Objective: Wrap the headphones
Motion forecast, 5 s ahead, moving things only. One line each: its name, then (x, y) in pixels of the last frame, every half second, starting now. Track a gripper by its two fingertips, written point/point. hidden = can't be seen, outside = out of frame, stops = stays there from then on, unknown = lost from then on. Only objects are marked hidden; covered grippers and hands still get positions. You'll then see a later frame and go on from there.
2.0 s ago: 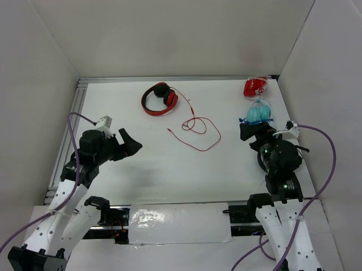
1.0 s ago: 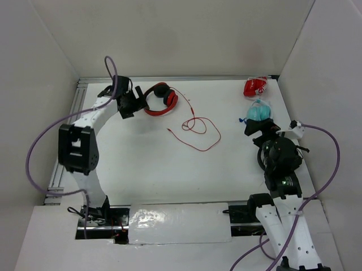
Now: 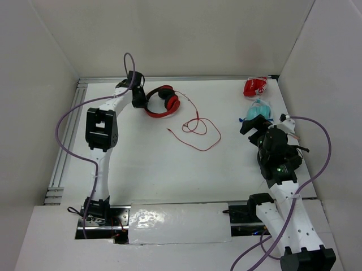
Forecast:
red and black headphones: (162, 101) (164, 116) (172, 138) (168, 114) (157, 75) (150, 66) (154, 71) (165, 96) (171, 117) (189, 156) (183, 174)
red headphone cable: (196, 125) (198, 129) (198, 135) (196, 130) (192, 117) (189, 116) (186, 123) (189, 143) (190, 142) (203, 134) (222, 136)
robot's left gripper: (145, 107)/(145, 107) (142, 104)/(142, 104) (151, 135)/(151, 135) (144, 116)/(144, 116) (130, 76)/(130, 76) (121, 65)/(121, 65) (132, 74)/(132, 74) (143, 104)/(143, 104) (151, 117)/(151, 117) (176, 143)/(176, 143) (170, 162)/(170, 162)
robot's right gripper: (244, 121)/(260, 131) (215, 131)/(233, 132) (198, 138)/(216, 130) (204, 146)/(222, 141) (198, 141)/(215, 132) (187, 135)/(200, 128) (195, 147)/(195, 147) (193, 156)/(193, 156) (196, 135)/(196, 135) (204, 94)/(204, 94) (243, 73)/(243, 73)

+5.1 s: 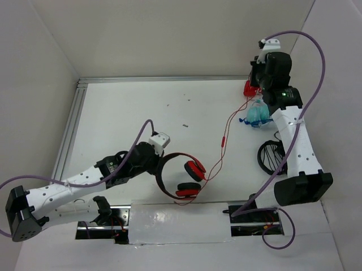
red and black headphones: (180, 176) (163, 171) (165, 155) (159, 128) (154, 101) (154, 91) (153, 88) (152, 84) (151, 78) stops
red headphone cable: (226, 137) (233, 118) (217, 138) (211, 137) (208, 130) (210, 126) (207, 125) (205, 122) stops
robot's left gripper: (163, 162)/(163, 162) (141, 171)/(141, 171) (142, 153)/(142, 153) (142, 134)/(142, 134) (131, 100)/(131, 100) (130, 90)/(130, 90) (128, 87)/(128, 87) (130, 88)/(130, 88) (127, 74)/(127, 74) stops
robot's right gripper: (252, 73)/(252, 73) (264, 66)/(264, 66) (223, 113)/(229, 112) (216, 117)/(232, 114) (202, 145)/(217, 137) (185, 143)/(198, 133) (184, 132)/(184, 132) (184, 147)/(190, 140) (195, 112)/(213, 102) (183, 143)/(199, 132) (183, 130)/(197, 122)

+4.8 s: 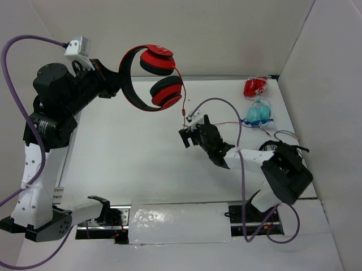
red and black headphones: (150, 78) (150, 76) (153, 74) (141, 83) (118, 88) (128, 82) (131, 78) (131, 68) (126, 86) (126, 93) (143, 103)
red headphone cable: (205, 120) (205, 121) (207, 126) (207, 130) (198, 134) (198, 142) (184, 143) (183, 139) (204, 138) stops
robot's left gripper: (126, 75)/(126, 75) (120, 70)/(120, 70) (125, 72)/(125, 72) (121, 91)/(121, 91) (96, 98)/(96, 98) (109, 83)/(109, 83) (111, 80)/(111, 80) (111, 76)/(111, 76) (106, 88)/(106, 88) (110, 104)/(110, 104) (127, 104)/(127, 104)
robot's right gripper: (183, 134)/(198, 125) (186, 125)/(188, 123) (187, 148)/(187, 148) (193, 172)/(193, 172) (204, 165)/(204, 165) (196, 165)/(196, 165) (185, 168)/(185, 168) (181, 175)/(181, 175) (208, 148)/(208, 148) (204, 154)/(204, 154) (201, 155)/(201, 155)

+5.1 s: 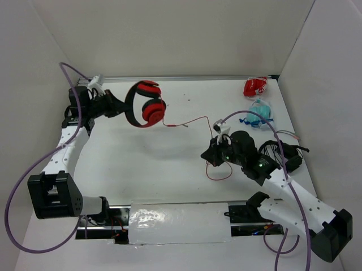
red and black headphones: (145, 104) (176, 151) (189, 148) (173, 118) (171, 115) (164, 106) (157, 94) (155, 96) (154, 107) (178, 145) (187, 149)
red headphone cable: (204, 139) (212, 149) (212, 145) (208, 145) (193, 140) (188, 139) (188, 140) (188, 142) (195, 144) (204, 140) (206, 140)
robot's left gripper: (130, 106)/(130, 106) (167, 132)/(167, 132) (176, 137)/(176, 137) (154, 120)/(154, 120) (155, 123)/(155, 123) (142, 109)/(142, 109) (140, 102)/(140, 102) (135, 97)/(135, 97) (139, 100)/(139, 100) (166, 133)/(166, 133) (172, 140)/(172, 140)
robot's right gripper: (201, 155)/(201, 155) (213, 130)/(213, 130) (205, 122)/(205, 122) (194, 141)/(194, 141) (180, 148)/(180, 148) (181, 172)/(181, 172) (185, 167)/(185, 167) (185, 170)/(185, 170) (184, 154)/(184, 154) (202, 112)/(202, 112) (200, 111)/(200, 111)

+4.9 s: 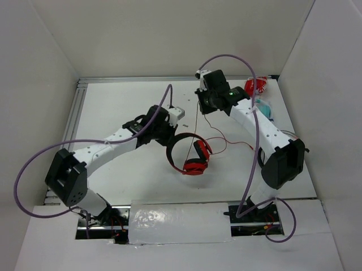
red and black headphones: (189, 154) (178, 127) (172, 125) (165, 113) (161, 105) (158, 93) (158, 91) (162, 113) (168, 124) (181, 141) (184, 140)
red headphone cable: (208, 141) (201, 137) (192, 139) (186, 138) (181, 130) (176, 128) (174, 125) (180, 123) (188, 122) (194, 128) (191, 129)
robot's left gripper: (173, 141)/(173, 141) (158, 121)/(158, 121) (152, 127)/(152, 127) (145, 115)/(145, 115) (138, 107)/(138, 107) (135, 93)/(135, 93) (135, 92)/(135, 92) (144, 111)/(144, 111) (159, 121)/(159, 121) (170, 143)/(170, 143) (166, 135)/(166, 135)
robot's right gripper: (201, 110)/(201, 110) (188, 125)/(188, 125) (168, 139)/(168, 139) (163, 152)/(163, 152) (164, 147)/(166, 145) (179, 161)/(183, 157) (191, 156)/(191, 156) (208, 133)/(208, 133) (208, 121)/(208, 121) (214, 102)/(214, 102) (201, 111)/(201, 111)

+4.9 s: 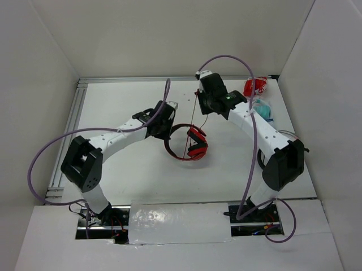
red and black headphones: (186, 142) (175, 132) (169, 128) (165, 114) (161, 105) (159, 101) (163, 103) (163, 105) (154, 99) (146, 93) (160, 108)
red headphone cable: (193, 128) (181, 132) (177, 136) (171, 130) (164, 118) (159, 112) (161, 115) (162, 115) (161, 112) (161, 109) (171, 116)
robot's left gripper: (167, 137)/(167, 137) (154, 132)/(154, 132) (149, 131)/(149, 131) (146, 121)/(146, 121) (141, 113)/(141, 113) (139, 111)/(139, 111) (143, 111)/(143, 111) (143, 111)/(143, 111) (135, 105)/(135, 105) (123, 104)/(123, 104) (148, 109)/(148, 109)
robot's right gripper: (204, 108)/(204, 108) (198, 128)/(198, 128) (183, 144)/(183, 144) (178, 156)/(180, 154) (172, 159)/(183, 155) (177, 173)/(191, 167) (169, 166)/(180, 152) (160, 142)/(161, 140) (186, 136)/(186, 136) (207, 137)/(207, 137) (191, 124)/(191, 124)

